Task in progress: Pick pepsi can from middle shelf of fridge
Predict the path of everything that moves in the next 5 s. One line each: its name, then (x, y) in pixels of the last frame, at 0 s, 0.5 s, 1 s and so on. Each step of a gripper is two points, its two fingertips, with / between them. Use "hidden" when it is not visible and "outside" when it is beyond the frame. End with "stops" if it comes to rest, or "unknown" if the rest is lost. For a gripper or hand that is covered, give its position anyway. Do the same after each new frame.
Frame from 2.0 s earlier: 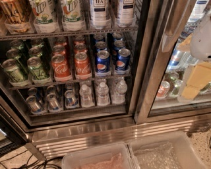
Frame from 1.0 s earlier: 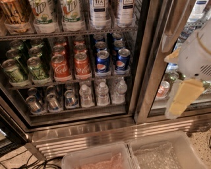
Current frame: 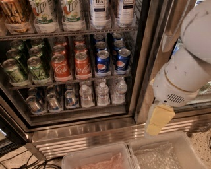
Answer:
robot gripper: (149, 136)/(150, 83) (134, 135)/(145, 87) (124, 127)/(144, 90) (120, 125)/(142, 89) (118, 124)/(140, 90) (112, 119)/(136, 90) (111, 113)/(136, 88) (109, 109)/(136, 88) (108, 106)/(136, 88) (110, 96)/(138, 84) (111, 90)/(138, 81)

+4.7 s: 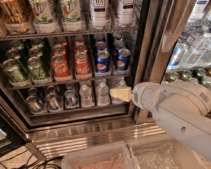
robot gripper: (111, 92)/(138, 83) (111, 89)/(138, 81) (111, 85)/(138, 78) (114, 82)/(140, 75) (116, 79)/(141, 72) (110, 82)/(134, 74) (107, 83)/(131, 74) (108, 79)/(133, 71) (111, 76)/(136, 68) (111, 75)/(135, 66) (105, 79)/(128, 71)

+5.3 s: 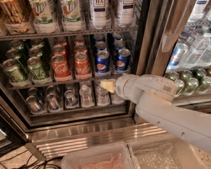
robot gripper: (101, 83)/(124, 74) (101, 81)/(124, 72) (106, 76)/(130, 67) (107, 73)/(131, 64) (108, 71)/(131, 62) (109, 69)/(131, 61) (109, 67)/(131, 60) (110, 66)/(130, 59) stops

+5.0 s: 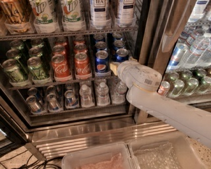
robot gripper: (110, 64)/(130, 57) (110, 64)/(130, 57) (111, 63)/(130, 57) (111, 63)/(130, 57) (112, 63)/(130, 57) (112, 63)/(130, 57) (112, 63)/(129, 57) (112, 62)/(129, 57) (111, 61)/(129, 56) stops

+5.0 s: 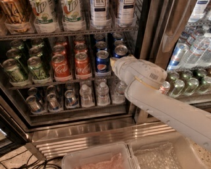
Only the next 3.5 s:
blue pepsi can: (119, 58) (121, 61) (120, 65) (118, 71) (117, 79) (114, 93) (108, 104) (103, 112)
second blue pepsi can: (118, 52) (118, 52) (118, 53) (119, 53) (119, 53) (119, 55) (120, 57) (122, 60)
third blue pepsi can: (116, 44) (116, 44) (117, 44) (117, 44) (117, 44) (117, 45) (118, 48) (119, 51)
robot gripper: (111, 60)/(129, 55) (112, 62)/(130, 59) (110, 66)/(129, 62) (108, 71)/(128, 67) (107, 80)/(127, 75) (105, 92)/(124, 87) (99, 103)/(118, 99) (94, 110)/(114, 106)

